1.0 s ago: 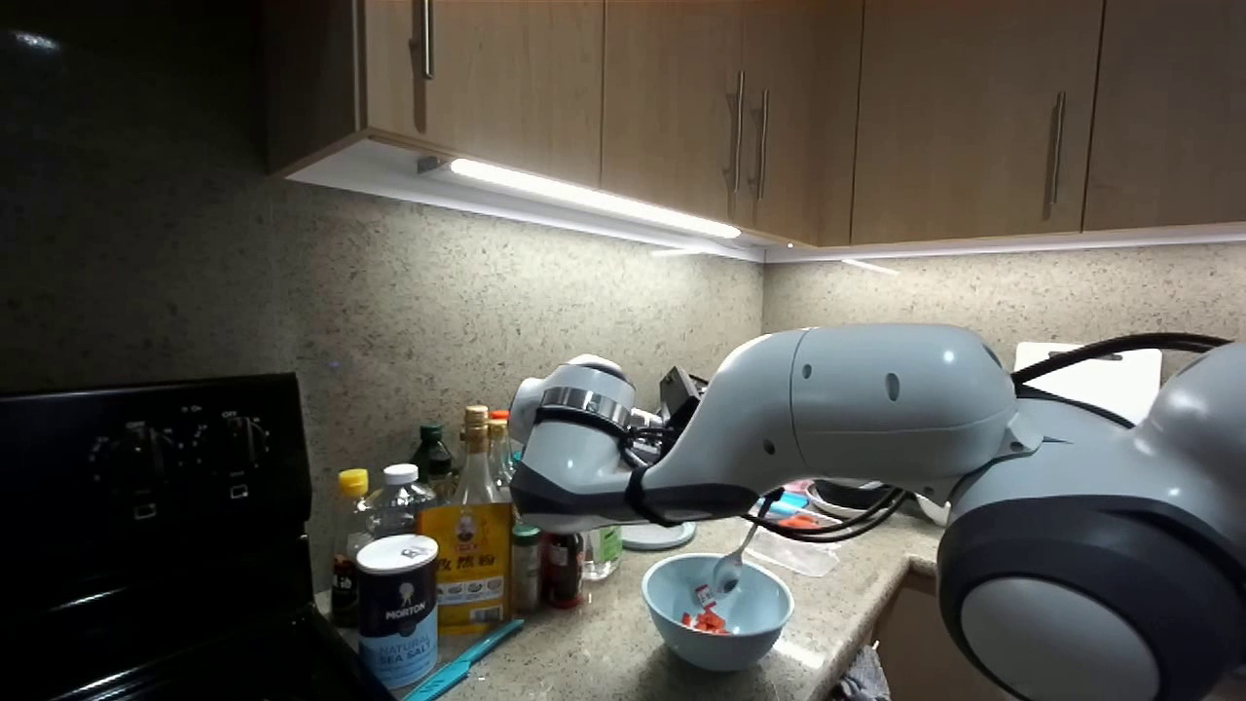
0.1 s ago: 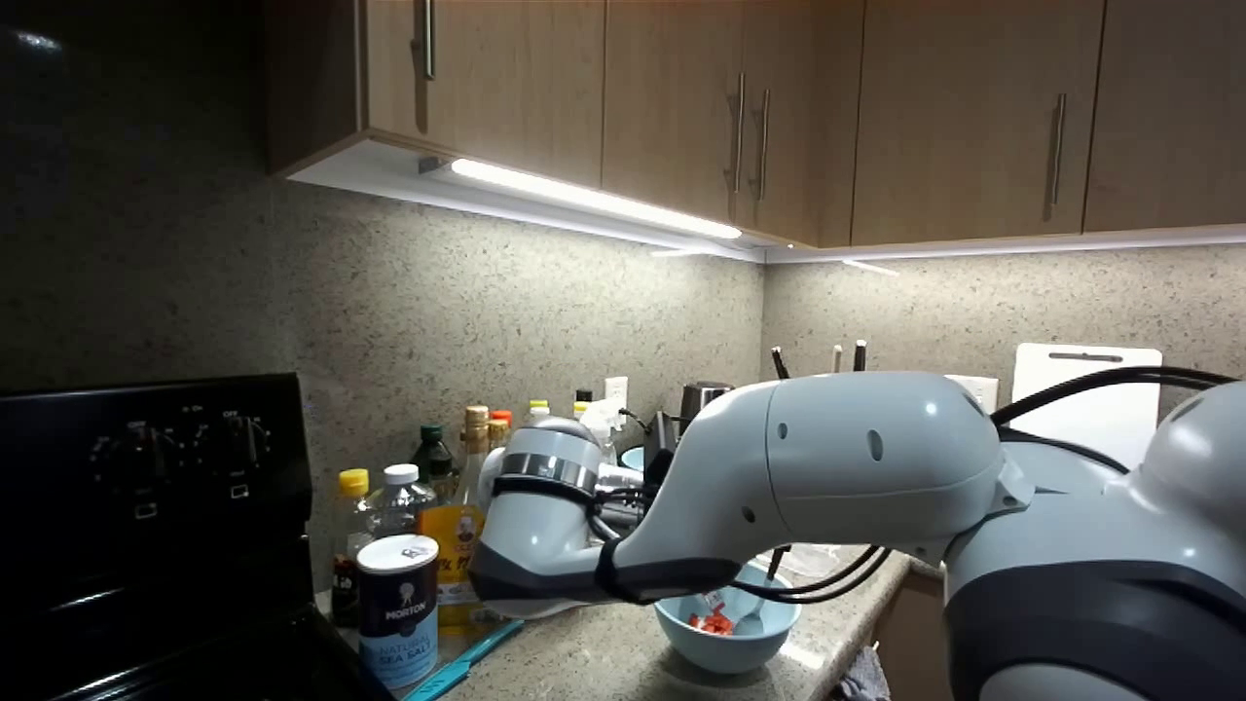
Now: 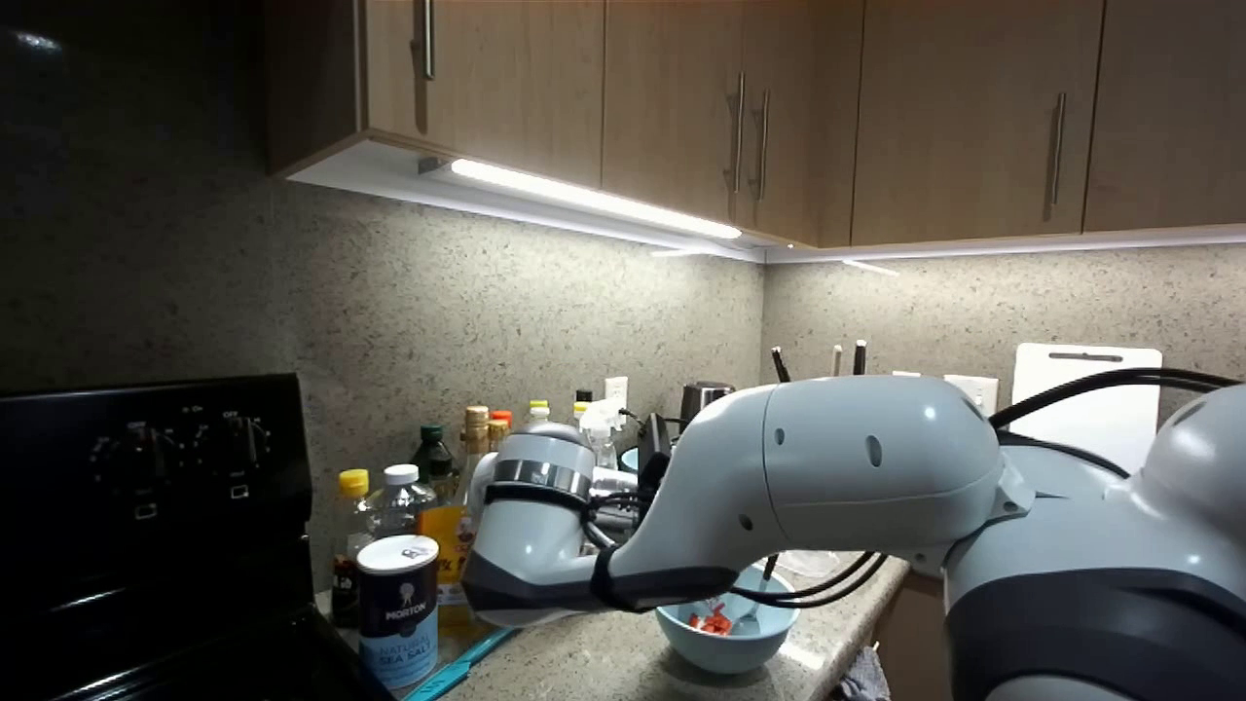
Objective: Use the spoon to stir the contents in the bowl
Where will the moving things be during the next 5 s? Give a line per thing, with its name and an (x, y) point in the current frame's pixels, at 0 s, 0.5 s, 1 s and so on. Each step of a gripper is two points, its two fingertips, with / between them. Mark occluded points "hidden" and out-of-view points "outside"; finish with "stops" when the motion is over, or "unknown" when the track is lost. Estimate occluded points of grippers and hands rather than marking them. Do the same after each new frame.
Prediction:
metal spoon: (761, 594) hidden (716, 569) (730, 573) (744, 577) hidden (708, 552) (758, 531) (746, 552) (734, 573) (725, 576)
red and white food pieces: (711, 621) (717, 622) (713, 619) (713, 614) (714, 609) (726, 613) (721, 609) (723, 608) (733, 616) stops
gripper: (785, 539)/(786, 540) (735, 521)/(736, 522) (754, 494)/(754, 495) (800, 502)/(801, 503) (786, 524)/(787, 525) (737, 524)/(738, 525) (738, 481)/(739, 482) (797, 483)/(798, 484) (809, 535)/(809, 536) (767, 541)/(767, 542) (747, 519)/(748, 520)

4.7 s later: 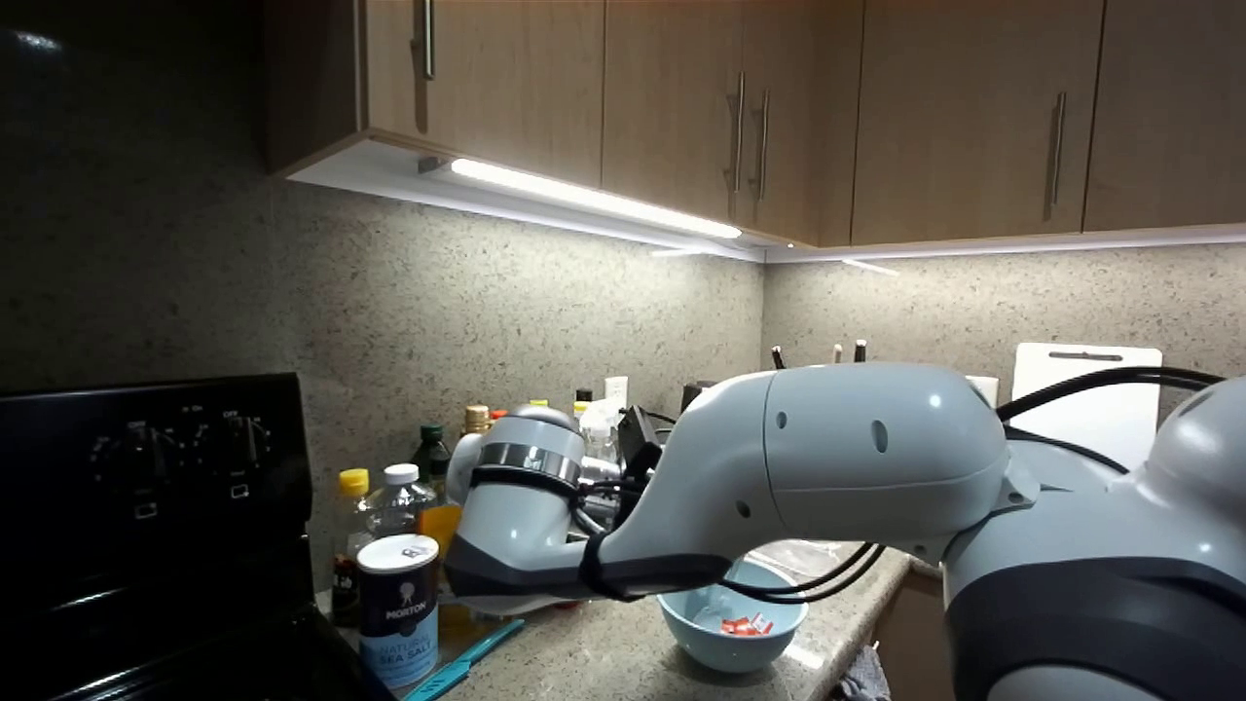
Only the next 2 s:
metal spoon: (730, 580) (723, 574) (720, 576) (747, 596) (750, 596)
gripper: (756, 535)/(756, 536) (749, 513)/(750, 514) (765, 521)/(766, 522) (764, 523)/(775, 541) (742, 504)/(762, 536)

